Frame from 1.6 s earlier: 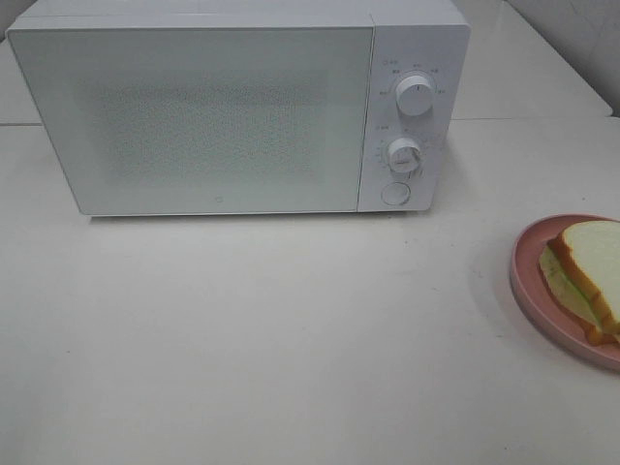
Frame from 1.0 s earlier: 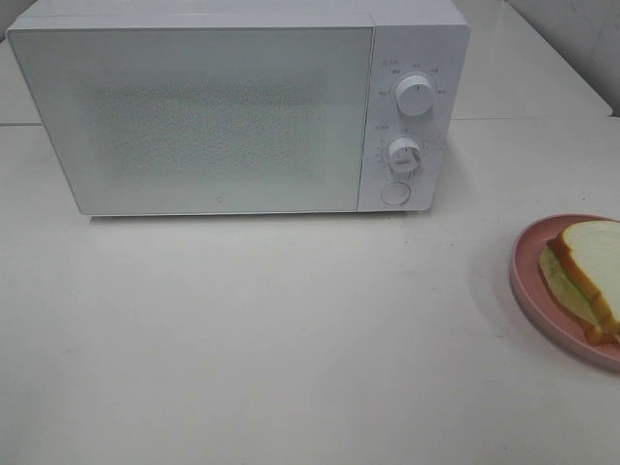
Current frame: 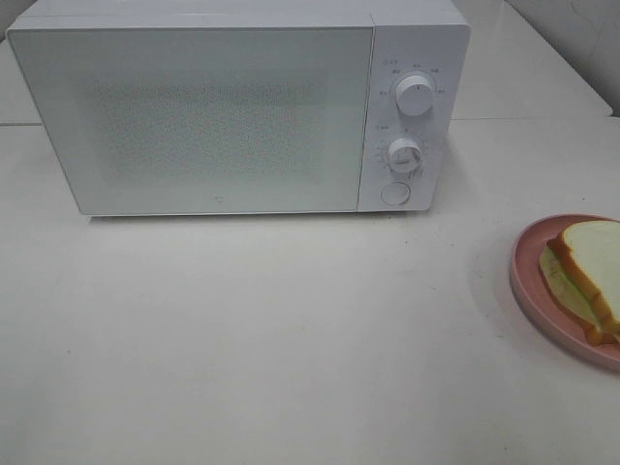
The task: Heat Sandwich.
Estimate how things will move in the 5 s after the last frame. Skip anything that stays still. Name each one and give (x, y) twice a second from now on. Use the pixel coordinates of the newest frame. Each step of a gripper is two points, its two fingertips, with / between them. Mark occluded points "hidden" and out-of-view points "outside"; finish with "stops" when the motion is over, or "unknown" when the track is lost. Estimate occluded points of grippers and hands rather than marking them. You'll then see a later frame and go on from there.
black robot gripper: outside outside outside (546, 131)/(554, 126) (514, 149)/(522, 144) (483, 167)/(491, 161) (447, 203)/(456, 197) (433, 226)/(441, 219) (443, 206)/(450, 197) (461, 202)/(465, 195) (463, 235)/(466, 228)

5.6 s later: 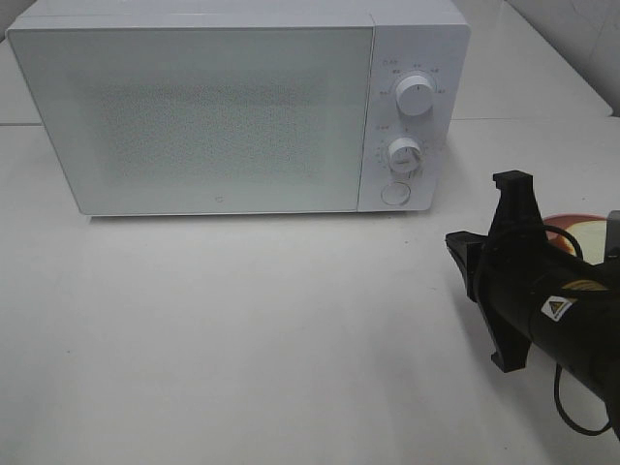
white microwave door: (201, 120) (201, 120) (201, 120) (201, 120) (201, 120) (201, 120) (201, 120) (201, 120) (201, 120) (198, 139) (152, 193)
black robot gripper: (449, 242)/(450, 235) (429, 241)/(431, 234) (420, 221)/(422, 214) (409, 206)/(411, 199) (396, 198)/(398, 191) (399, 195)/(400, 189) (392, 195)/(393, 188) stops

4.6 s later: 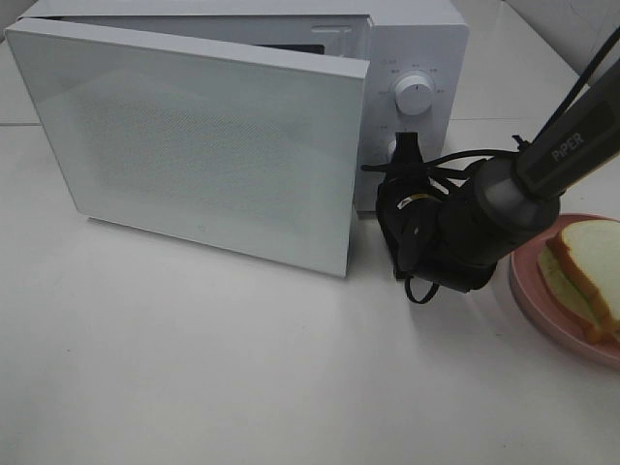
white microwave door: (197, 143) (140, 205) (121, 218) (105, 229) stops
black robot gripper: (389, 194)/(391, 187) (389, 194)/(391, 187) (389, 194)/(391, 187) (389, 195)/(391, 188) (391, 199)/(393, 192) (408, 229)/(412, 223) (435, 277)/(443, 271) (462, 325)/(475, 320) (457, 324)/(520, 305) (481, 314)/(556, 282) (499, 322)/(570, 288)

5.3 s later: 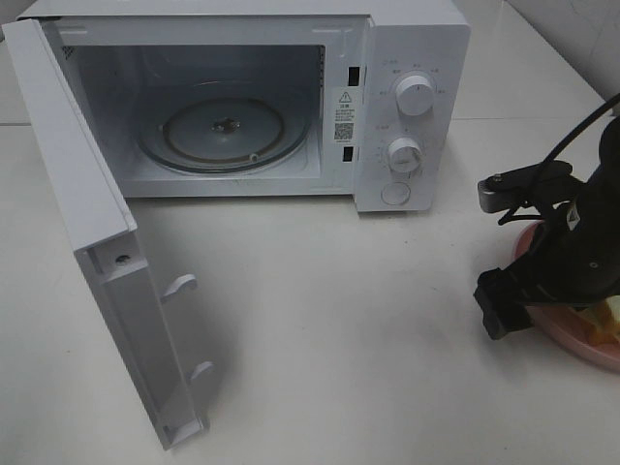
pink plate with sandwich: (599, 291) (599, 291) (604, 293) (611, 300) (612, 300) (614, 291) (615, 277) (612, 267) (608, 257) (561, 248) (508, 246)
black robot gripper: (498, 335)/(569, 301) (503, 342)/(567, 309) (519, 336)/(554, 316) (536, 327)/(547, 319) (537, 329)/(549, 320) (549, 329)/(560, 320) (565, 325)/(575, 315) (569, 320)/(579, 309) (573, 314)/(582, 303) (565, 318)/(571, 305) (544, 320)/(547, 306)

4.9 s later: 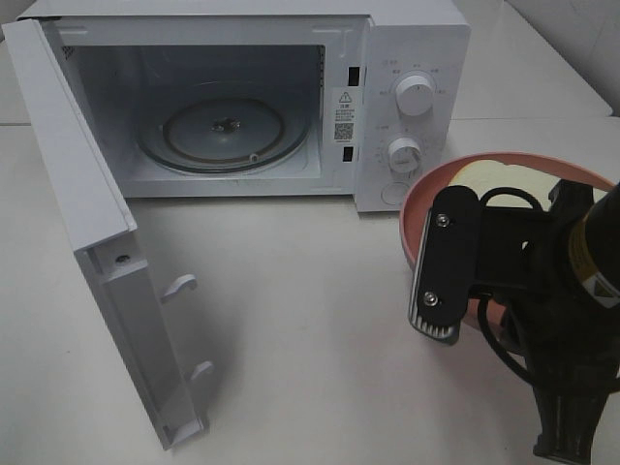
pink plate with sandwich: (516, 248) (475, 237) (445, 243) (391, 263) (368, 269) (343, 252) (293, 233) (264, 202) (240, 181) (217, 163) (203, 151)
black robot gripper: (547, 322)/(550, 308) (529, 312)/(532, 298) (508, 315)/(511, 301) (479, 325)/(483, 311) (464, 324)/(469, 310) (436, 297)/(441, 284) (380, 272)/(385, 261) (341, 237)/(346, 226) (309, 211)/(314, 201) (279, 191)/(284, 181) (260, 177)/(265, 167)

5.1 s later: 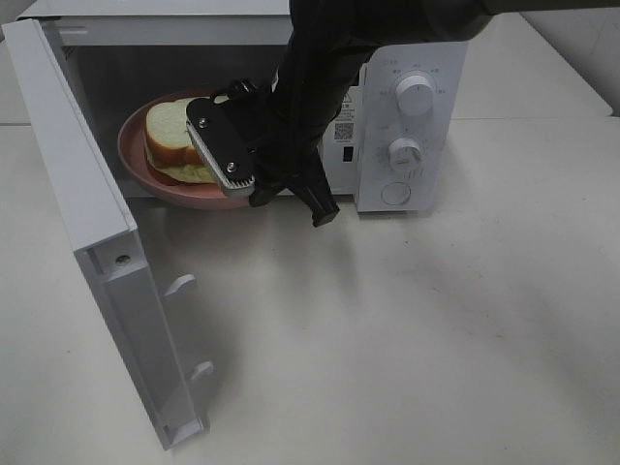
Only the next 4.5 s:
pink plate with sandwich: (201, 148) (195, 130) (209, 127) (203, 118) (208, 118) (218, 114) (220, 119) stops
black robot gripper: (257, 174)/(262, 165) (242, 157)/(246, 147) (245, 157)/(248, 147) (234, 147)/(237, 139) (234, 149)/(237, 140) (241, 146)/(243, 137) (237, 155)/(242, 143) (230, 165)/(250, 134) (226, 167)/(257, 126) (226, 168)/(263, 127)

